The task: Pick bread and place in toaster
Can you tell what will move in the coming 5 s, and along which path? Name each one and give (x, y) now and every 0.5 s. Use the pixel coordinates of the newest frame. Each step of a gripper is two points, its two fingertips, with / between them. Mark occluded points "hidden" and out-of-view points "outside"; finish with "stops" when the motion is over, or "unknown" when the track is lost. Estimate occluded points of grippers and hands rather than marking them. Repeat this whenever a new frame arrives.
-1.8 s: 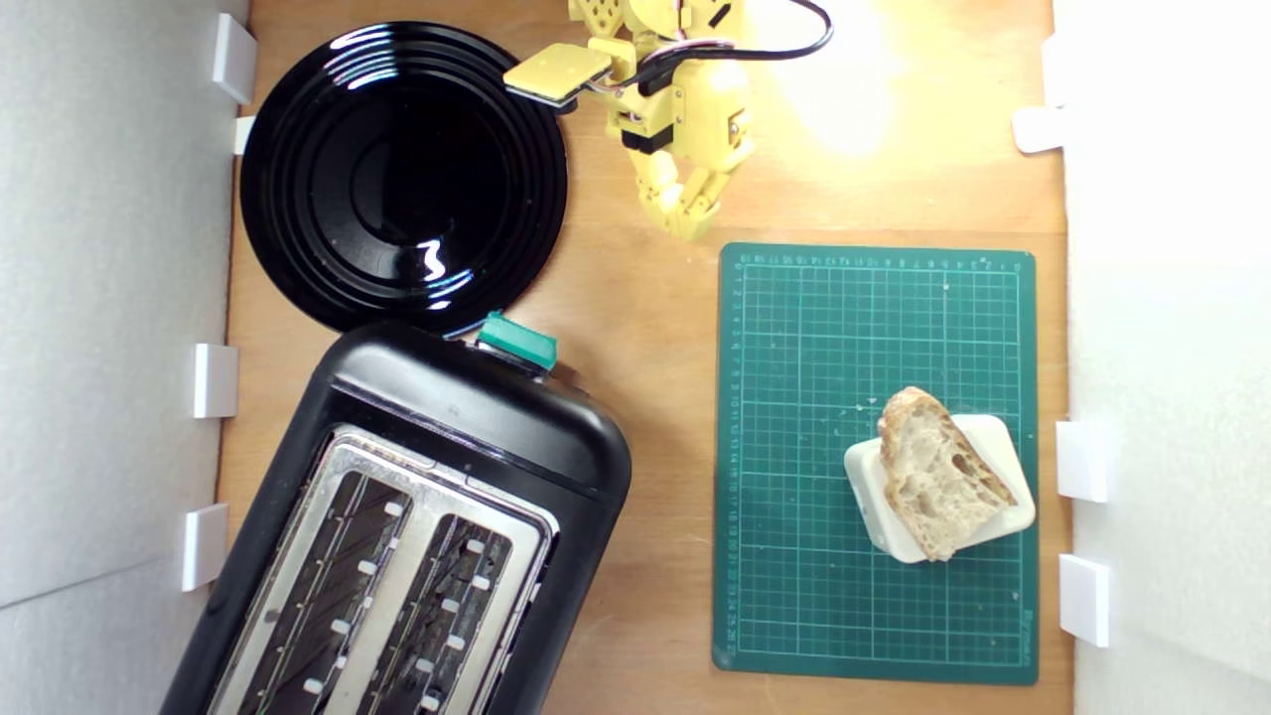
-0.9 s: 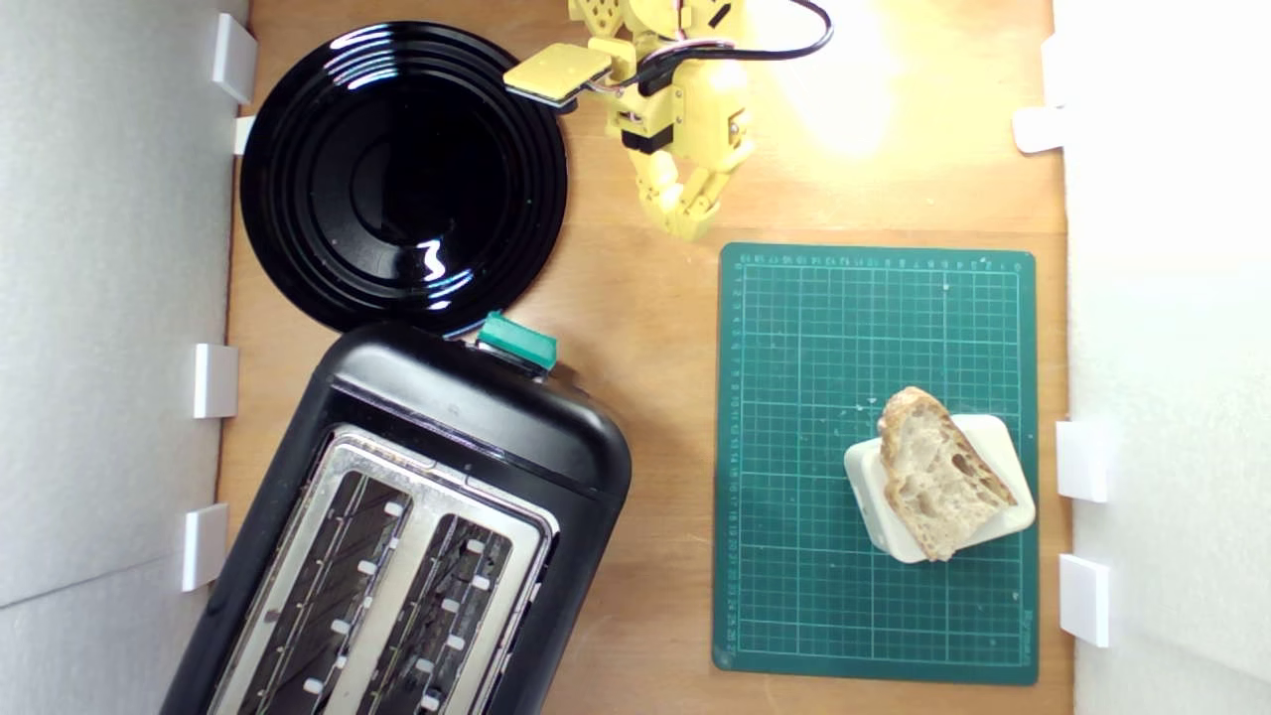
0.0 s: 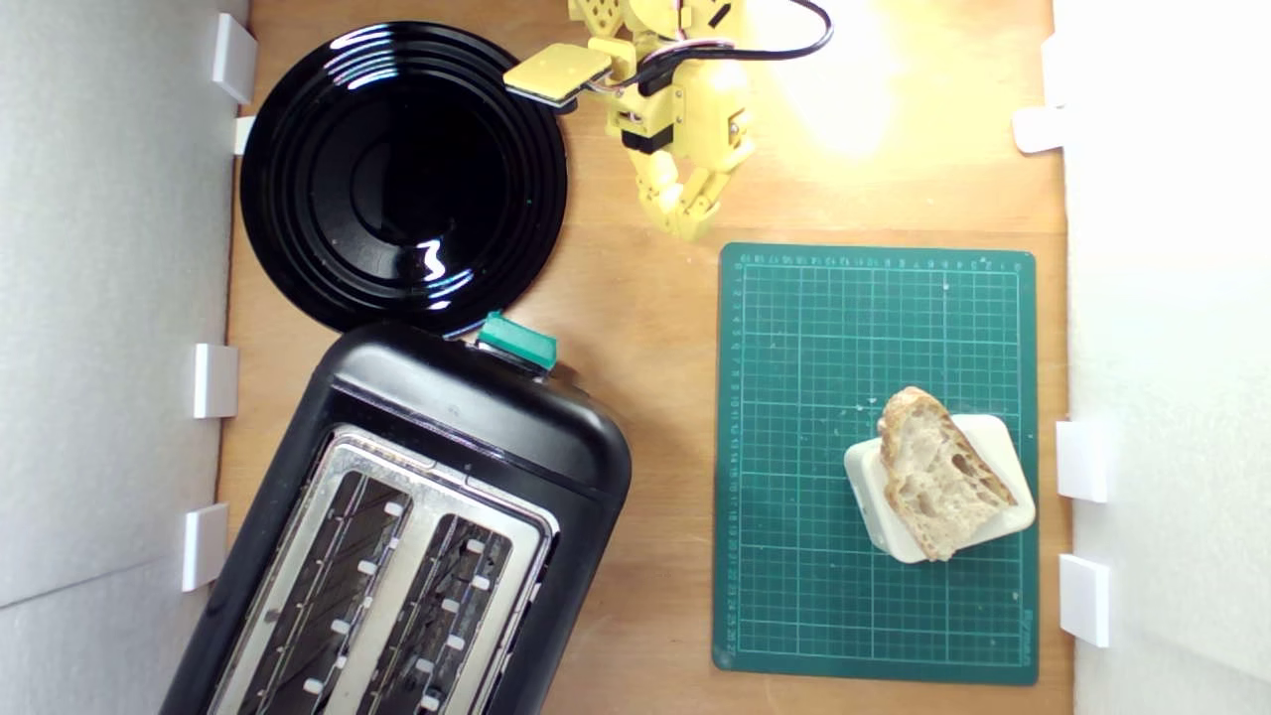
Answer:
yellow robot gripper: (673, 224)/(685, 232) (673, 224)/(685, 232) (673, 224)/(685, 232) (673, 224)/(685, 232) (673, 224)/(685, 232) (670, 215)/(682, 223) (684, 228)/(695, 236) (713, 255)/(724, 263) (736, 301)/(750, 311) (796, 321)/(812, 330) (830, 323)/(847, 331)

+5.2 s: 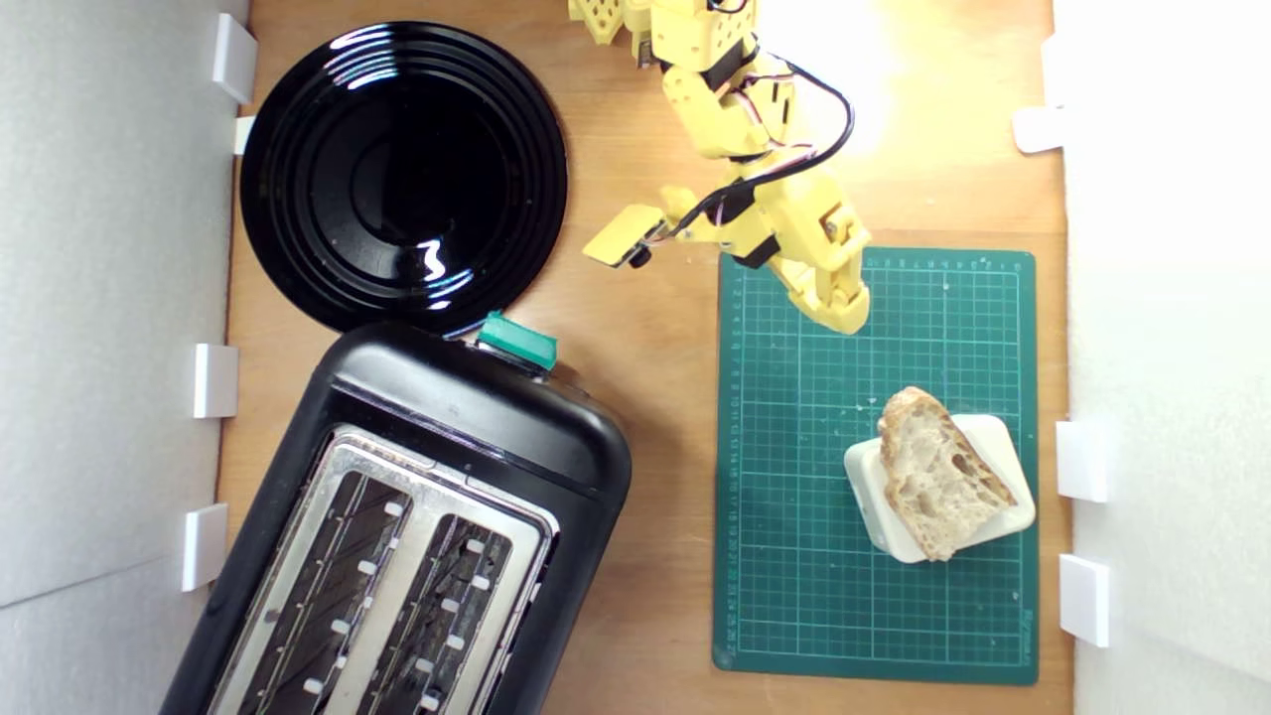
yellow robot gripper: (834, 322)/(852, 330) (830, 324)/(860, 334) (818, 322)/(882, 350) (838, 328)/(904, 352) (828, 360)/(890, 389) (854, 384)/(918, 412) (870, 401)/(938, 429) (880, 414)/(952, 442) (889, 421)/(954, 444) (898, 425)/(952, 443) (906, 429)/(951, 443)

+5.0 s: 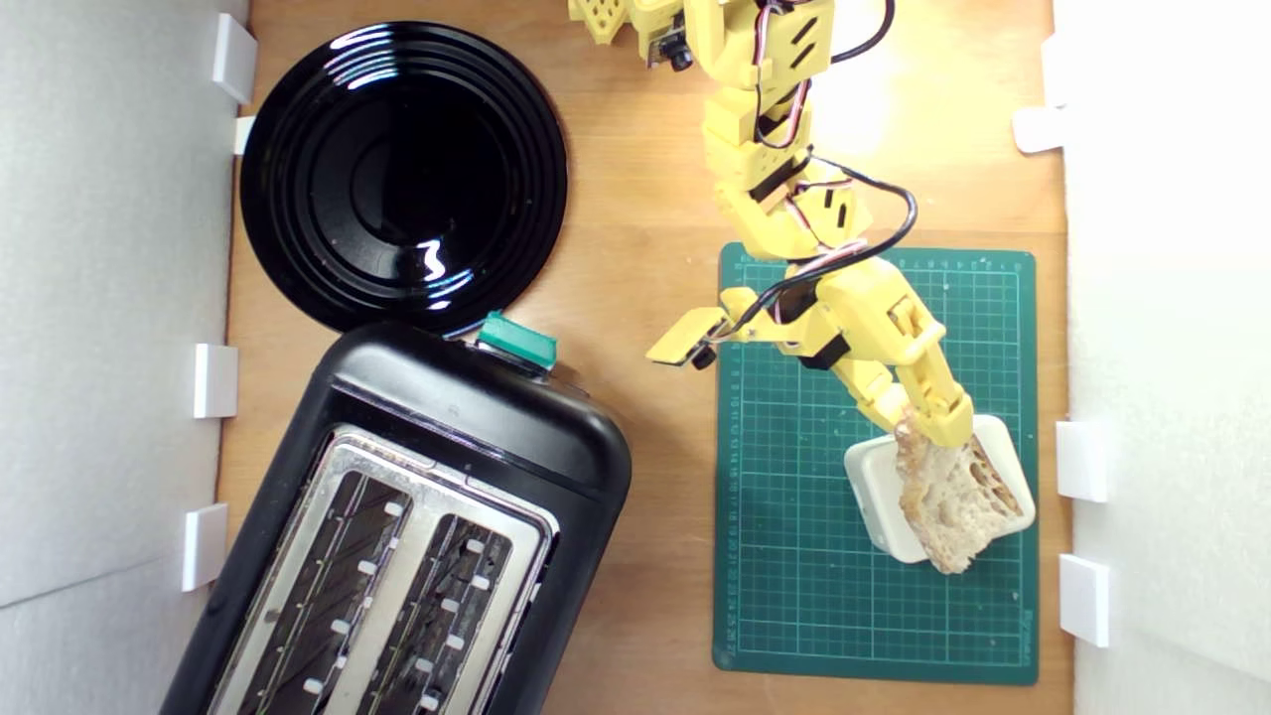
slice of bread: (951, 493) (952, 496) (956, 519) (953, 561) (947, 607) (867, 607) (705, 586) (445, 536) (344, 485) (350, 365) (346, 388)
yellow robot gripper: (906, 429)/(951, 443) (906, 431)/(953, 446) (907, 444)/(960, 462) (903, 470)/(967, 490) (892, 500)/(975, 522) (819, 491)/(918, 513) (675, 441)/(788, 467) (461, 353)/(584, 397) (363, 324)/(473, 381) (357, 258)/(431, 316) (354, 282)/(429, 338)

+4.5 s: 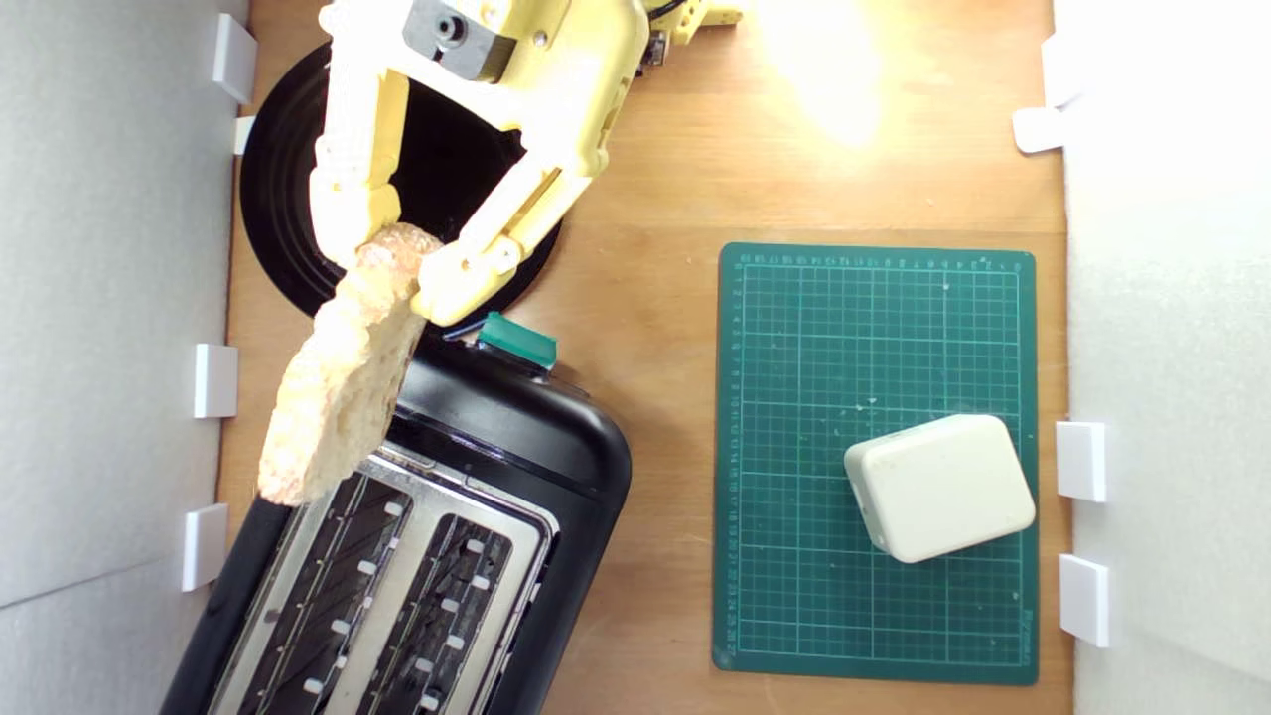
slice of bread: (350, 365) (346, 388) (343, 411) (340, 435) (338, 459) (339, 478) (341, 497) (341, 518) (338, 538) (332, 555) (323, 571)
yellow robot gripper: (357, 258)/(431, 316) (354, 282)/(429, 338) (351, 306)/(426, 360) (347, 334)/(421, 386) (341, 366)/(413, 415) (341, 388)/(410, 437) (340, 410)/(408, 458) (339, 433)/(405, 478) (337, 453)/(404, 497) (328, 470)/(397, 514) (316, 485)/(387, 531)

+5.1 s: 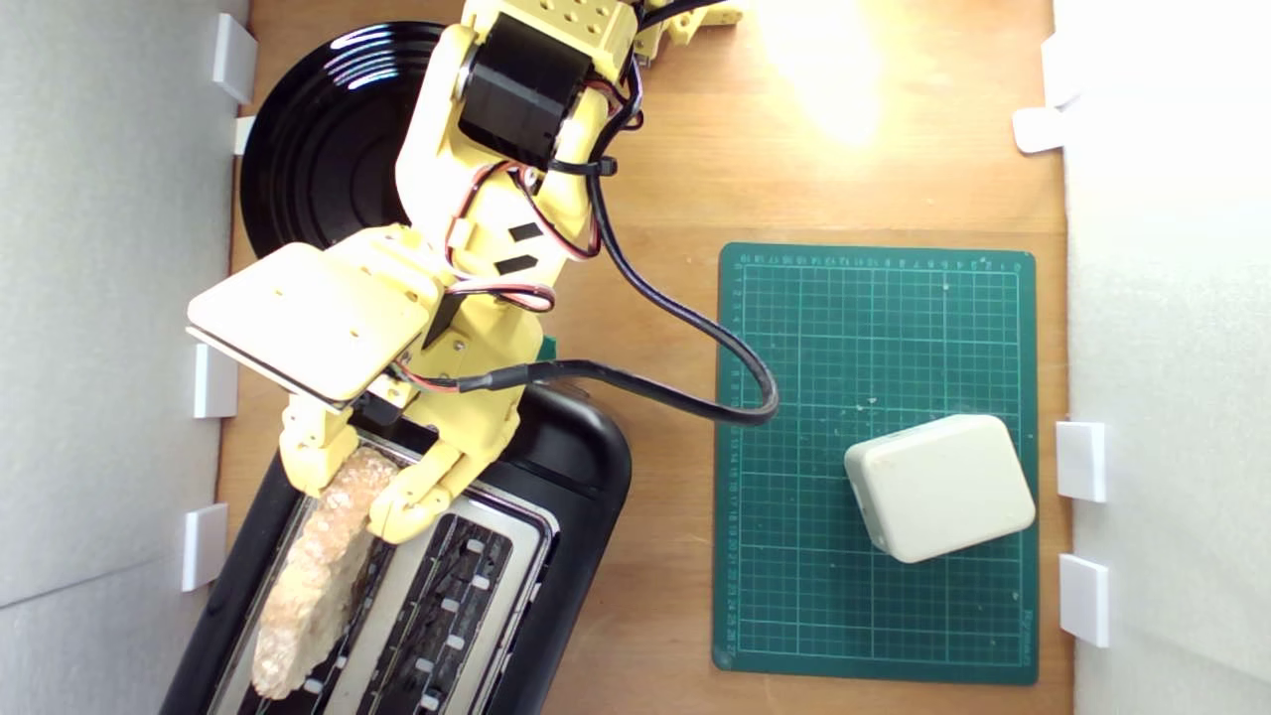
slice of bread: (322, 574) (329, 576) (337, 578) (344, 580) stops
yellow robot gripper: (314, 489)/(385, 534) (322, 472)/(397, 519) (331, 455)/(408, 503) (332, 423)/(415, 477) (351, 352)/(439, 418) (531, 334)/(576, 376) (592, 274)/(628, 307) (630, 234)/(654, 255) (629, 224)/(643, 232) stops

